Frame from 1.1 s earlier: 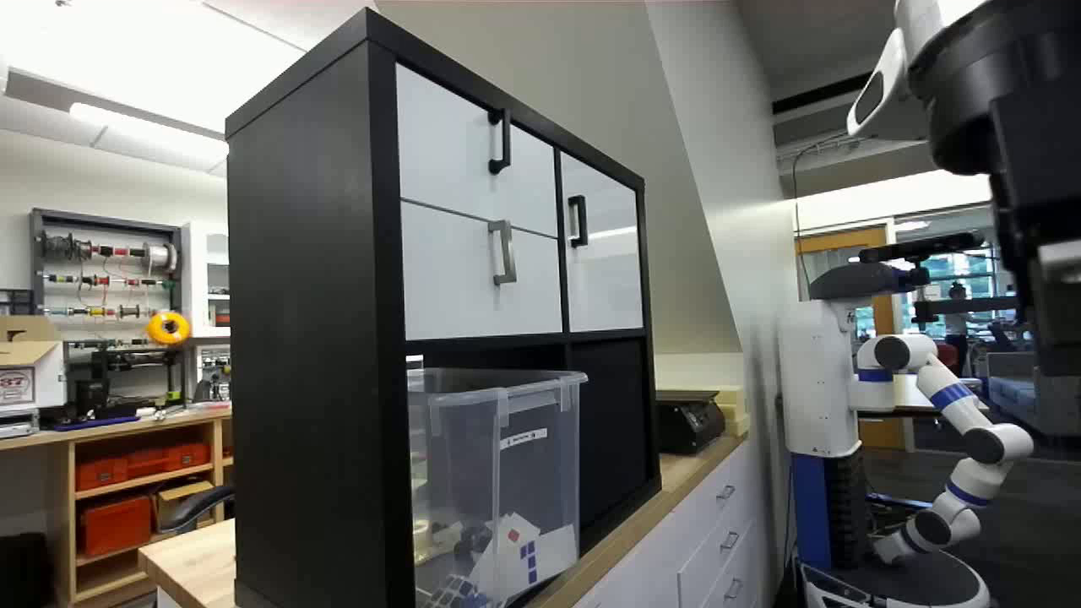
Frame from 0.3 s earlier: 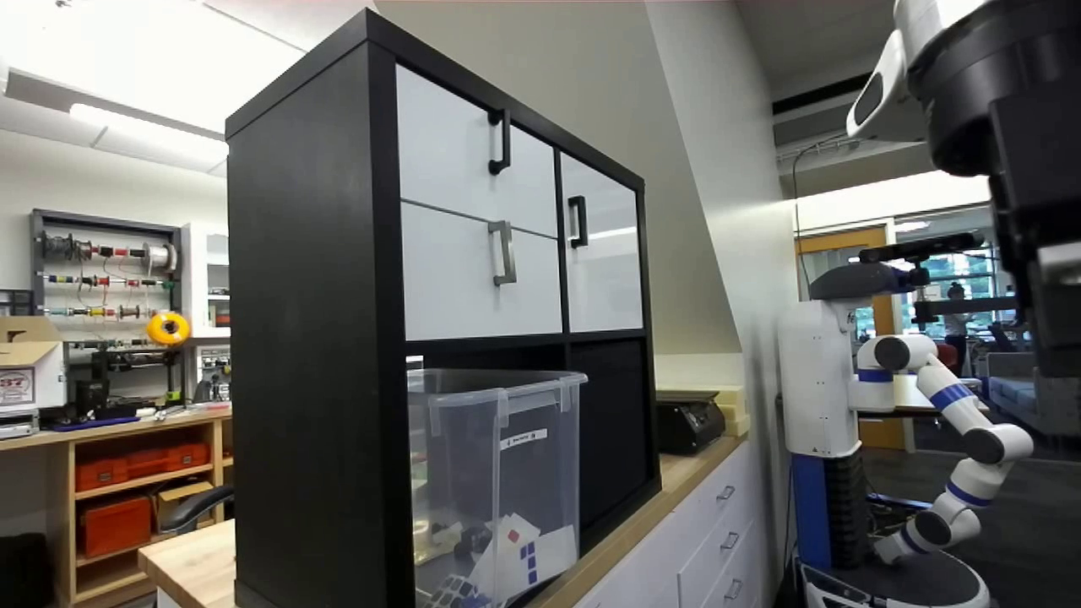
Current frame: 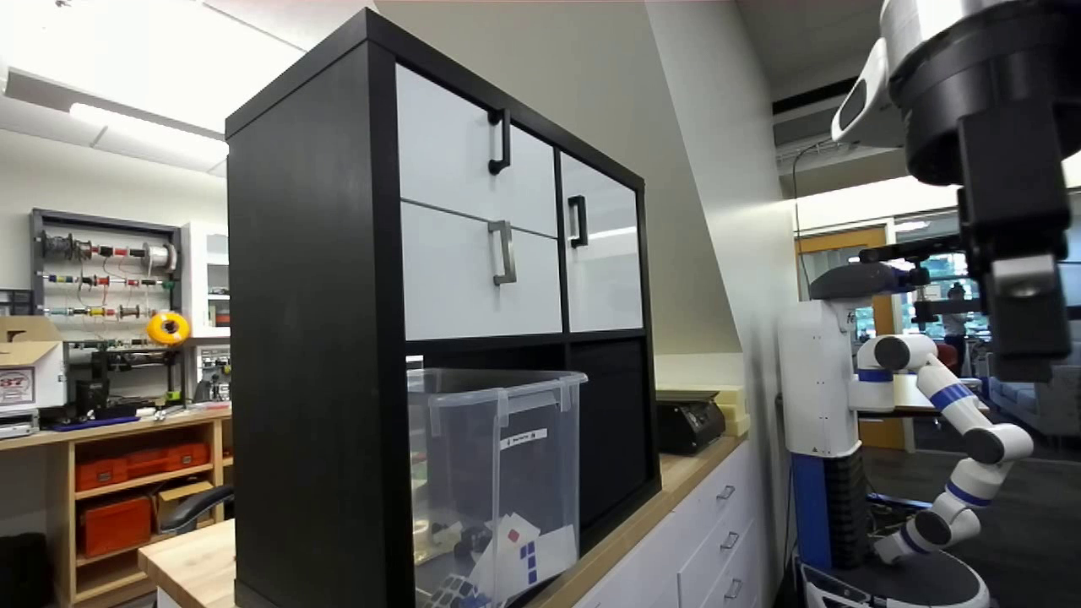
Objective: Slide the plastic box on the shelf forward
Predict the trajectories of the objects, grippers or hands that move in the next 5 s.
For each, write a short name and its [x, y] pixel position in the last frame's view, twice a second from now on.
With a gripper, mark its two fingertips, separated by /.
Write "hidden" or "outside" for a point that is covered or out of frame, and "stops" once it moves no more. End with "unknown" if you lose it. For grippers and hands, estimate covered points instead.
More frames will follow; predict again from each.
gripper: [1018, 381]/[1027, 361] [867, 414]/[853, 425] [746, 394]/[726, 409] [682, 378]/[658, 391] [675, 375]/[650, 388] [675, 382]/[651, 396] [645, 388]/[626, 409] [615, 391]/[607, 418] [580, 374]/[574, 400] [548, 362]/[548, 390] [535, 375]/[548, 407]

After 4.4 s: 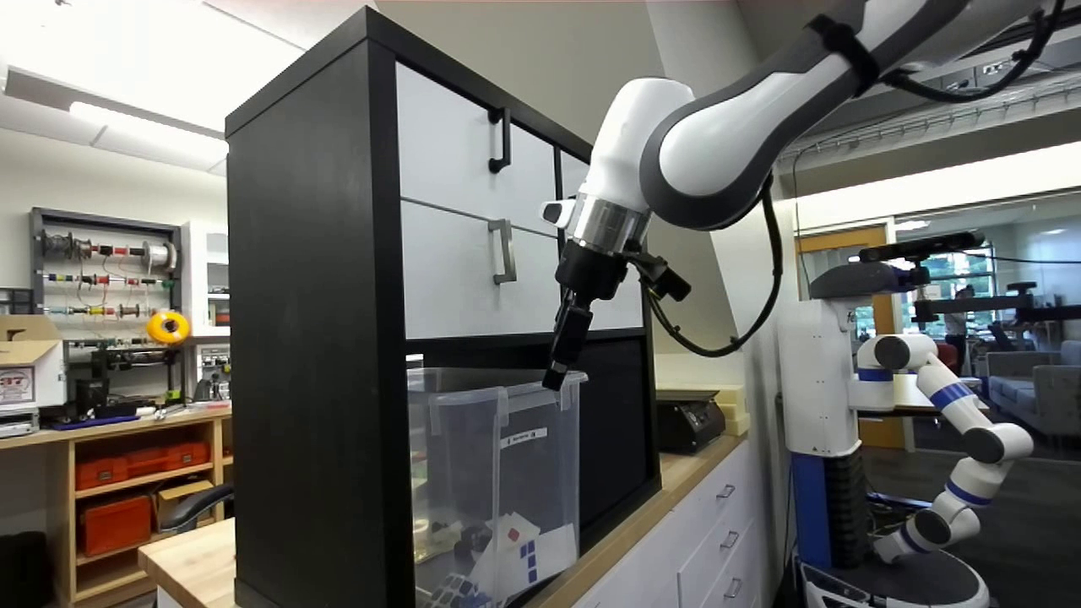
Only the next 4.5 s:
clear plastic box: [456, 485] [456, 485] [456, 485] [459, 484] [462, 483] [481, 487] [507, 493] [522, 497] stops
gripper: [553, 361]/[550, 388] [537, 372]/[548, 404] [529, 389]/[542, 416] [526, 392]/[532, 404] [532, 392]/[538, 401] [561, 393]/[568, 402] [600, 394]/[610, 403] [624, 386]/[641, 402] [623, 355]/[657, 388] [651, 348]/[677, 373]

